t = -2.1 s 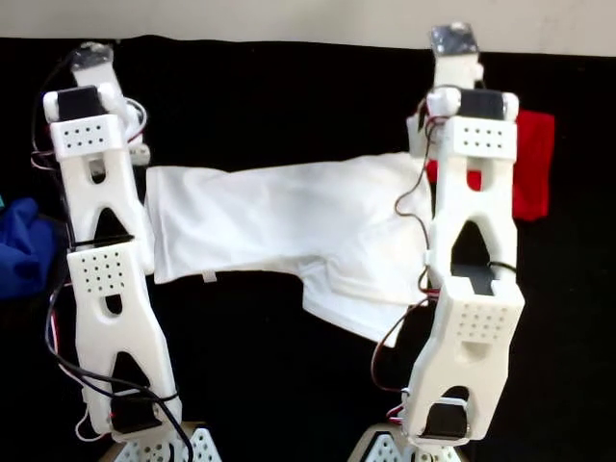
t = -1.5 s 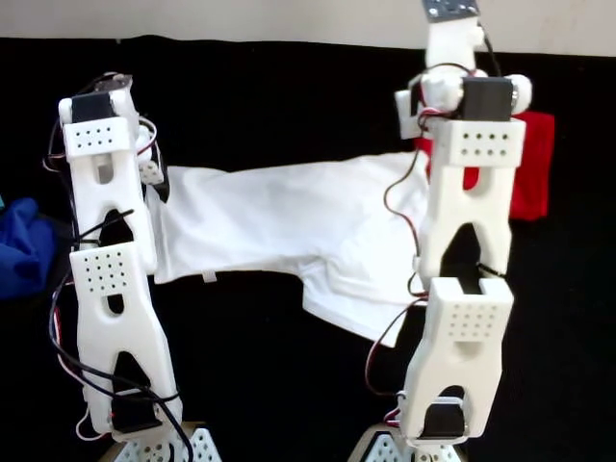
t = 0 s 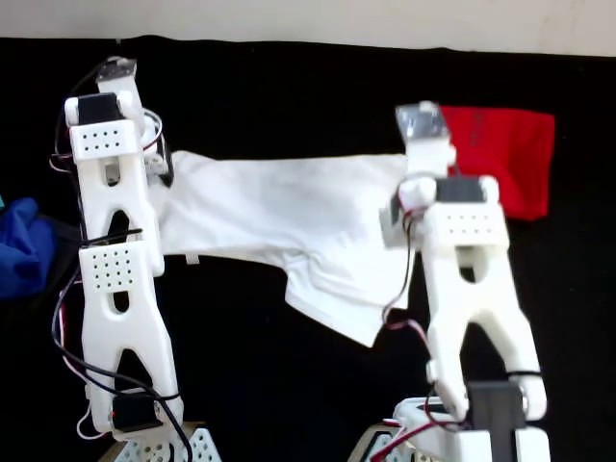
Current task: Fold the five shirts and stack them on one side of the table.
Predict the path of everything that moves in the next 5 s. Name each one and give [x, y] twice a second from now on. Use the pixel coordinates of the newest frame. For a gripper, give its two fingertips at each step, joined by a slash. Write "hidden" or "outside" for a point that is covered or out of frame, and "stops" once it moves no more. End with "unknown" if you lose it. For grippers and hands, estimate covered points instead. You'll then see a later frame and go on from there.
left gripper: [150, 187]/[168, 185] [132, 223]/[162, 220] [141, 252]/[167, 243] [137, 246]/[160, 238] [133, 239]/[152, 233] [129, 233]/[144, 228] [132, 220]/[149, 215] [141, 234]/[150, 231] stops
right gripper: [399, 248]/[422, 245] [402, 264]/[423, 261] [402, 264]/[423, 261] [389, 269]/[409, 265] [377, 275]/[396, 269] [364, 280]/[383, 272] [325, 310]/[343, 298] [323, 310]/[339, 298] [334, 305]/[349, 294] [337, 312]/[353, 301] [354, 293]/[370, 284]

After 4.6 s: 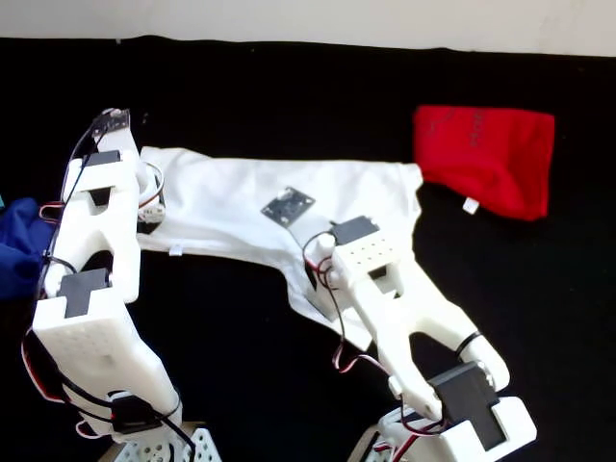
white shirt: [293, 225] [293, 225] [293, 225] [293, 225] [294, 226] [293, 226] [263, 216] [255, 214] stops
left gripper: [141, 234]/[150, 231] [140, 234]/[149, 231] [139, 234]/[148, 231] [151, 233]/[163, 230] [128, 228]/[143, 224] [147, 190]/[160, 185] [122, 173]/[133, 168] [101, 176]/[121, 170] [96, 206]/[122, 201] [98, 224]/[127, 218] [109, 232]/[130, 227]
right gripper: [338, 314]/[353, 303] [358, 288]/[375, 279] [379, 261]/[396, 254] [387, 221]/[407, 215] [409, 205]/[422, 202] [401, 195]/[410, 193] [372, 192]/[382, 190] [357, 191]/[376, 186] [327, 222]/[349, 213] [305, 279]/[326, 266] [296, 297]/[317, 282]

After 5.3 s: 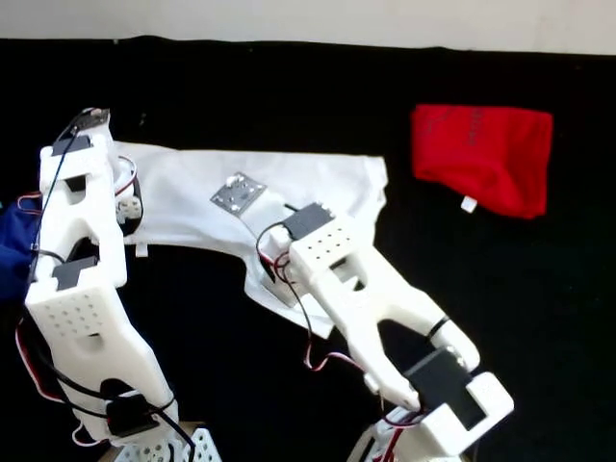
white shirt: [255, 216] [255, 216] [255, 213] [243, 195] [241, 191] stops
left gripper: [116, 237]/[131, 232] [116, 237]/[131, 232] [116, 237]/[131, 232] [116, 236]/[131, 231] [116, 236]/[131, 231] [116, 236]/[131, 231] [116, 236]/[131, 231] [109, 230]/[128, 223] [96, 220]/[123, 210] [83, 211]/[118, 197] [106, 205]/[119, 201]
right gripper: [292, 301]/[314, 286] [283, 327]/[293, 320] [303, 305]/[311, 299] [322, 224]/[331, 220] [346, 172]/[357, 169] [345, 169]/[367, 166] [344, 196]/[369, 191] [349, 222]/[375, 215] [357, 243]/[386, 236] [366, 264]/[396, 257] [386, 275]/[409, 269]

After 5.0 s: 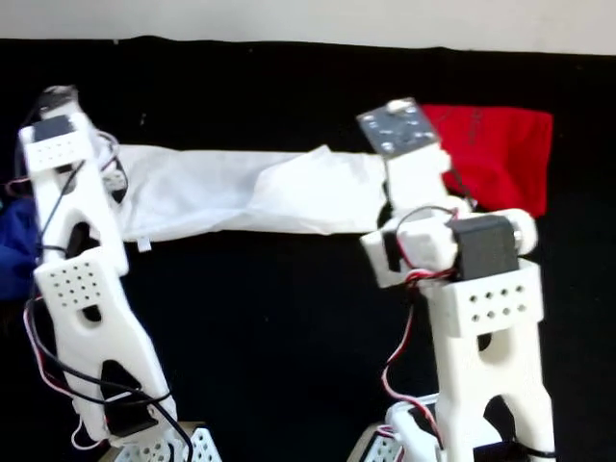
white shirt: [241, 191] [224, 194] [241, 191] [272, 187] [297, 185] [297, 185] stops
left gripper: [106, 205]/[119, 201] [80, 202]/[88, 198] [126, 174]/[134, 171] [234, 168]/[242, 168] [323, 163]/[331, 167] [330, 168]/[338, 172] [317, 174]/[331, 179] [324, 183]/[341, 191] [297, 167]/[319, 173] [247, 200]/[269, 204] [218, 222]/[237, 225]
right gripper: [386, 275]/[409, 269] [411, 291]/[426, 288] [398, 327]/[412, 324] [396, 336]/[410, 333] [395, 344]/[409, 341] stops

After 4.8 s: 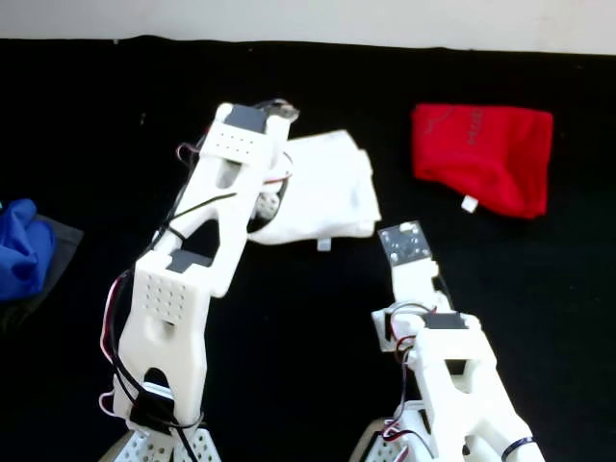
white shirt: [300, 189] [300, 189] [300, 189] [300, 189] [300, 188] [299, 187] [298, 187] [365, 153] [441, 161] [450, 154] [435, 115]
left gripper: [237, 227]/[255, 230] [190, 215]/[209, 217] [124, 244]/[141, 243] [119, 308]/[134, 303] stops
right gripper: [395, 344]/[409, 341] [395, 344]/[409, 341] [395, 344]/[409, 341] [406, 296]/[423, 294] [387, 261]/[401, 259] [368, 225]/[380, 224] [349, 190]/[359, 189] [418, 150]/[426, 149] [488, 158]/[497, 159] [491, 149]/[500, 150] [457, 118]/[466, 119]

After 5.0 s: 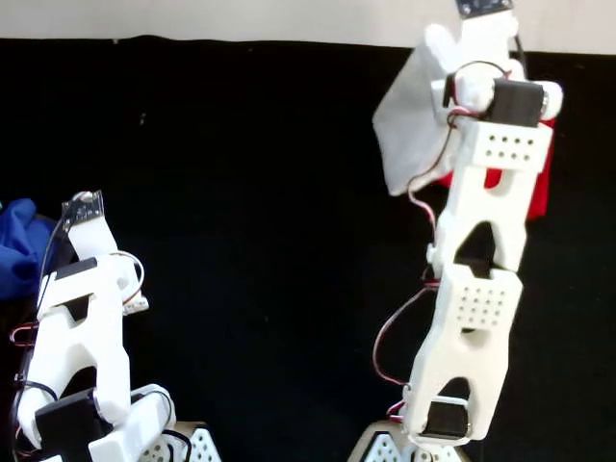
white shirt: [435, 115] [471, 139] [488, 149] [490, 150] [495, 150] [500, 154] stops
right gripper: [457, 118]/[466, 119] [501, 142]/[510, 143] [520, 154]/[529, 155] [522, 150]/[531, 151] [539, 162]/[550, 163] [561, 177]/[577, 179] [554, 177]/[570, 179] [547, 177]/[563, 179] [540, 177]/[556, 179] [544, 177]/[560, 179] [538, 172]/[555, 174]

